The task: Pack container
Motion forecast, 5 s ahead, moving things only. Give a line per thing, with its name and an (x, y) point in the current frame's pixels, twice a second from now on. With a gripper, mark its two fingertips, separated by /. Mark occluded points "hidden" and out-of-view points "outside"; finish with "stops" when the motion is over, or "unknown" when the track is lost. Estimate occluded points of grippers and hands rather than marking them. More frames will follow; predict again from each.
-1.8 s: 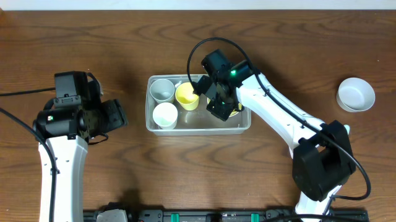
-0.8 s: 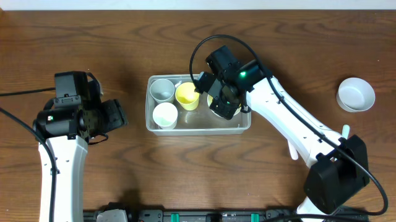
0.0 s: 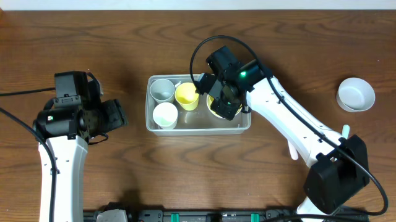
light grey bowl: (356, 95) (356, 95) (356, 95) (356, 95) (356, 95) (356, 95) hidden (356, 95) (356, 95) (353, 96) (328, 73)
robot's right gripper: (219, 111)/(225, 102) (217, 116)/(224, 105) (220, 113)/(220, 113) (222, 112)/(222, 112) (225, 114)/(228, 108) (223, 113)/(228, 105) (263, 62)/(289, 56) (334, 67)/(362, 74) (327, 87)/(347, 93) (334, 92)/(335, 92) (318, 80)/(318, 80)

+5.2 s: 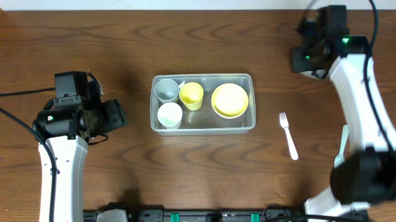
light grey bowl: (316, 62) hidden hidden (230, 101) stops
robot's right gripper: (298, 61)/(298, 61) (227, 90)/(227, 90) (224, 103)/(224, 103) (219, 108)/(229, 96) (225, 97)/(241, 87) (340, 90)/(366, 105) (340, 142)/(362, 164) (333, 148)/(355, 171) (332, 147)/(353, 168) (328, 150)/(348, 169) (333, 151)/(346, 164)

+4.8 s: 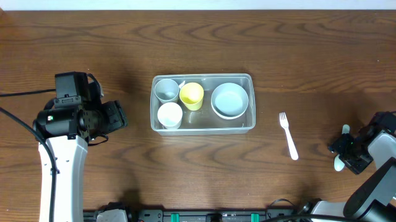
mint green spoon: (342, 149) (342, 149) (341, 148) (339, 143) (338, 137) (337, 132) (320, 90) (263, 88) (204, 102) (204, 112) (208, 119)
robot's right gripper: (332, 150)/(347, 164) (331, 153)/(345, 166) (332, 156)/(342, 166) (333, 157)/(341, 165) (334, 155)/(341, 162) (327, 140)/(333, 146) (313, 114)/(321, 118) (255, 81)/(264, 77) (220, 112)/(224, 103) (219, 121)/(221, 113) (218, 126)/(223, 109)

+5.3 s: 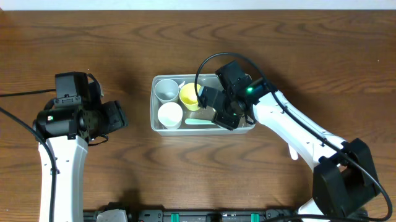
white plastic fork: (288, 136) (288, 136) (288, 136) (288, 136) (288, 136) (288, 136) (289, 135) (291, 135) (289, 128) (272, 105) (232, 92)
robot's right gripper: (216, 124)/(222, 108) (236, 90)/(258, 80) (289, 105)/(317, 106) (279, 129)/(301, 126) (274, 133)/(295, 129) (276, 133)/(297, 129) (284, 132)/(294, 130) (287, 131)/(290, 131) (287, 131)/(289, 131) (282, 84)/(284, 84) (215, 92)/(216, 90)

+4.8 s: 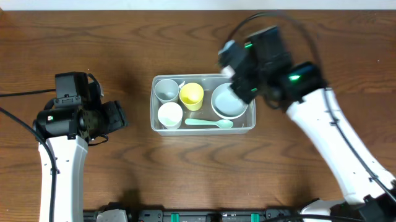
white plastic fork: (244, 83) (208, 109) (210, 115) (204, 119) stops
robot's left gripper: (103, 124)/(124, 116) (103, 124)/(124, 116) (103, 124)/(124, 116) (103, 124)/(124, 116) (109, 105)/(132, 101) (117, 95)/(150, 98) (115, 95)/(148, 98) (103, 115)/(139, 117) (104, 140)/(139, 138) stops
robot's right gripper: (235, 79)/(237, 77) (205, 109)/(206, 107) (207, 117)/(208, 114) (206, 118)/(208, 112) (230, 64)/(237, 61) (306, 45)/(338, 57) (330, 59)/(361, 75) (314, 98)/(346, 111) (298, 130)/(328, 142) (298, 130)/(327, 143) (297, 137)/(327, 147)

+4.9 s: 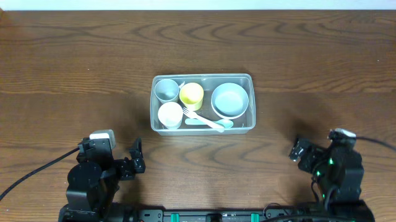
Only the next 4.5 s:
robot's left gripper: (104, 140)/(139, 139) (104, 140)/(139, 139) (104, 140)/(139, 138) (104, 140)/(139, 138) (104, 140)/(139, 138) (106, 149)/(139, 147) (103, 122)/(137, 121) (109, 125)/(141, 125) stops
robot's right gripper: (298, 135)/(327, 147) (289, 123)/(322, 122) (279, 128)/(313, 121) stops

